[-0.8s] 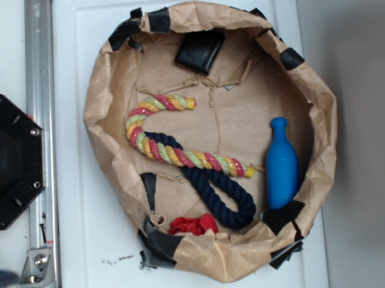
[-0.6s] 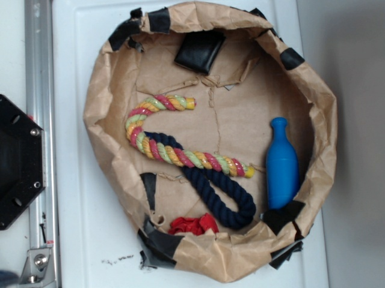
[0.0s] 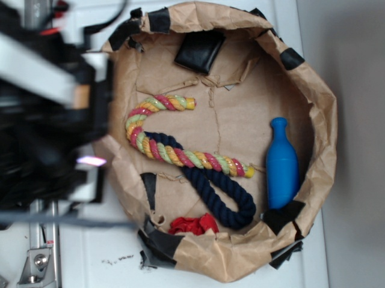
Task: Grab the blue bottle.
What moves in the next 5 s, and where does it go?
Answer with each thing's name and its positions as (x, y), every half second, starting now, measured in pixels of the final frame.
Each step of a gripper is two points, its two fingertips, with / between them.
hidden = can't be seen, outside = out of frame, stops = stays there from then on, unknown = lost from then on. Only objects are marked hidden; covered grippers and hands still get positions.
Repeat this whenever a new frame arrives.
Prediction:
blue plastic bottle: (282, 168) (282, 168) (283, 168) (285, 168) (288, 167) (288, 167) (288, 168) (283, 170) (277, 173) (269, 174) (266, 138)
robot's right gripper: (105, 96)/(97, 178) (239, 99)/(220, 163) (297, 134)/(264, 183) (312, 158)/(281, 197) (280, 128)/(267, 159) (257, 86)/(248, 131) (285, 127)/(246, 175) (317, 156)/(274, 194) (311, 179)/(269, 213) (283, 182)/(245, 213) (274, 94)/(245, 158)

